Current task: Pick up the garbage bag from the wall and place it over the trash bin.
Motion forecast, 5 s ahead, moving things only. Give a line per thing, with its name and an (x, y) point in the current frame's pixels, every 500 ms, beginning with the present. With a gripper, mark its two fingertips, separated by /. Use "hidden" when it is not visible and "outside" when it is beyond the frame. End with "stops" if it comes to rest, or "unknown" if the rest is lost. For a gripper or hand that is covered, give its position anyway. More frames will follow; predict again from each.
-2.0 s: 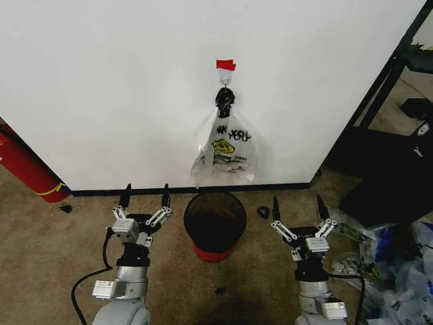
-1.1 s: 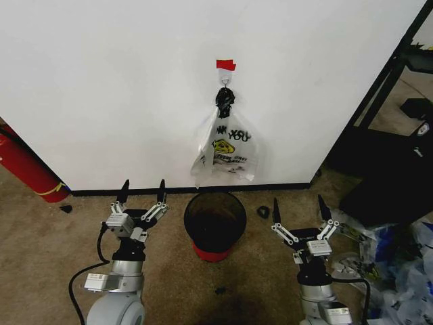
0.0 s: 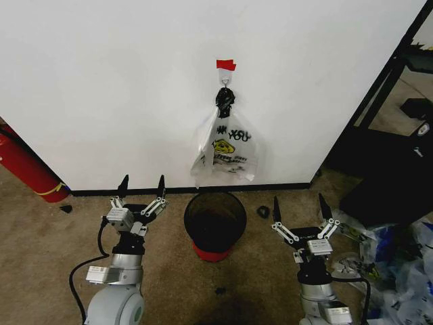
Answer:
robot's left gripper: (128, 176)/(161, 177) (130, 178)/(162, 178) (131, 175)/(163, 175) (131, 174)/(164, 174) (135, 172)/(168, 172) (132, 165)/(165, 166) (132, 172)/(165, 173) (128, 178)/(162, 180) (127, 181)/(161, 182) (123, 180)/(157, 180) (121, 181)/(156, 181)
robot's right gripper: (316, 196)/(278, 200) (315, 195)/(277, 199) (313, 192)/(276, 196) (309, 188)/(272, 192) (315, 183)/(277, 187) (321, 182)/(282, 185) (296, 168)/(268, 167) (246, 140)/(245, 124) (231, 120)/(230, 104) (230, 120)/(228, 109) (230, 118)/(228, 110)

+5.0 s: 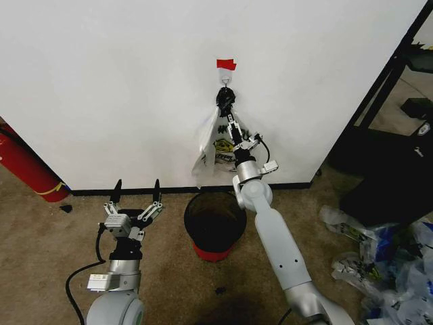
clear plastic garbage bag with blue handles: (225, 146) (225, 146) (224, 146) (224, 147) (225, 148) (226, 149) (229, 155) (232, 163) (235, 167) (235, 160) (232, 160)
robot's left gripper: (121, 181)/(156, 181) (120, 183)/(156, 182) (124, 183)/(159, 183) (124, 185)/(159, 184) (123, 183)/(158, 183) (117, 182)/(153, 181) (119, 184)/(154, 182) (117, 183)/(151, 182) (118, 181)/(151, 179) (144, 174)/(176, 179) (190, 165)/(217, 176)
robot's right gripper: (230, 118)/(228, 110) (231, 116)/(228, 109) (223, 115)/(222, 111) (225, 110)/(225, 110) (215, 128)/(215, 128) (217, 166)/(217, 166) (235, 194)/(234, 194) (237, 218)/(237, 218) (240, 237)/(240, 237) (247, 208)/(247, 209) (235, 214)/(234, 214)

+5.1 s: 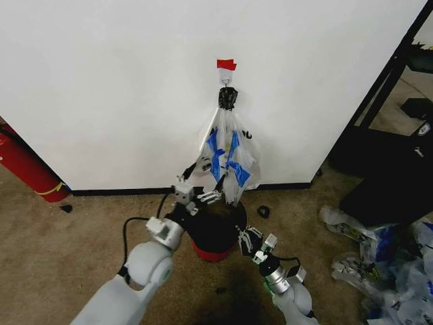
clear plastic garbage bag with blue handles: (231, 160) (231, 161) (229, 160) (227, 159) (226, 160) (225, 160) (222, 157) (222, 157) (223, 159) (223, 160) (227, 165)
robot's left gripper: (197, 165)/(224, 176) (193, 160)/(218, 171) (200, 159)/(214, 163) (208, 162)/(208, 162) (202, 171)/(202, 171) (204, 164)/(205, 164) (207, 163)/(207, 163) (211, 166)/(211, 166) (210, 167)/(210, 167) (210, 170)/(210, 170) (206, 173)/(206, 173)
robot's right gripper: (233, 217)/(233, 217) (230, 221)/(230, 221) (229, 220)/(229, 220) (233, 220)/(233, 220) (245, 217)/(245, 217) (247, 220)/(243, 224) (273, 183)/(254, 192) (251, 165)/(227, 180) (245, 165)/(230, 176) (236, 172)/(232, 174) (246, 180)/(246, 180)

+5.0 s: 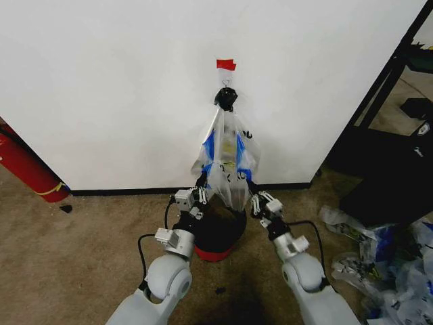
clear plastic garbage bag with blue handles: (227, 165) (229, 174) (226, 182) (222, 187) (218, 194) (216, 208) (214, 222) stops
robot's left gripper: (206, 173)/(206, 173) (197, 184)/(197, 184) (189, 171)/(190, 171) (180, 170)/(181, 170) (187, 190)/(188, 190) (185, 201)/(185, 201) (177, 220)/(177, 220) (177, 232)/(177, 232) (176, 229)/(176, 229) (177, 227)/(178, 227) (171, 229)/(171, 229)
robot's right gripper: (246, 180)/(246, 180) (266, 197)/(266, 197) (266, 182)/(266, 182) (256, 187)/(256, 187) (250, 200)/(250, 200) (243, 224)/(243, 224) (254, 244)/(254, 244) (261, 248)/(261, 248) (260, 242)/(260, 242) (249, 250)/(249, 250) (250, 255)/(250, 255)

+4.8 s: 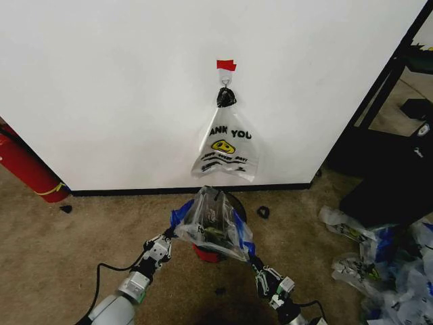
robot's left gripper: (173, 226)/(174, 226) (170, 232)/(170, 232) (172, 233)/(172, 233) (183, 222)/(190, 230) (180, 205)/(198, 224) (180, 208)/(199, 230) (161, 184)/(189, 198) (156, 171)/(183, 183) (140, 155)/(171, 163) (158, 158)/(181, 173) (198, 172)/(210, 192)
robot's right gripper: (248, 256)/(248, 257) (255, 252)/(255, 252) (262, 240)/(262, 240) (255, 247)/(249, 250) (265, 239)/(252, 248) (279, 234)/(261, 243) (295, 201)/(275, 211) (329, 172)/(292, 182) (307, 178)/(280, 194) (322, 168)/(294, 177) (317, 177)/(288, 188)

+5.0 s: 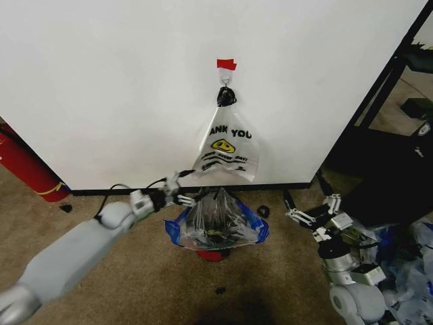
clear plastic garbage bag with blue handles: (217, 222) (217, 222) (214, 223) (215, 226) (215, 228) (216, 230) (216, 231) (217, 232) (218, 232) (219, 229) (221, 227)
robot's left gripper: (198, 172)/(210, 192) (231, 169)/(243, 190) (221, 172)/(220, 194) (224, 183)/(222, 202) (222, 195)/(222, 202) (214, 186)/(214, 186) (187, 189)/(188, 189) (178, 222)/(178, 222) (186, 220)/(186, 220) (187, 215)/(194, 214) (176, 179)/(198, 180)
robot's right gripper: (317, 177)/(288, 188) (324, 184)/(293, 194) (330, 198)/(297, 207) (327, 205)/(295, 213) (325, 205)/(293, 213) (316, 201)/(286, 210) (300, 202)/(272, 213) (295, 206)/(267, 219) (289, 210)/(263, 224) (284, 214)/(258, 229) (276, 227)/(252, 241)

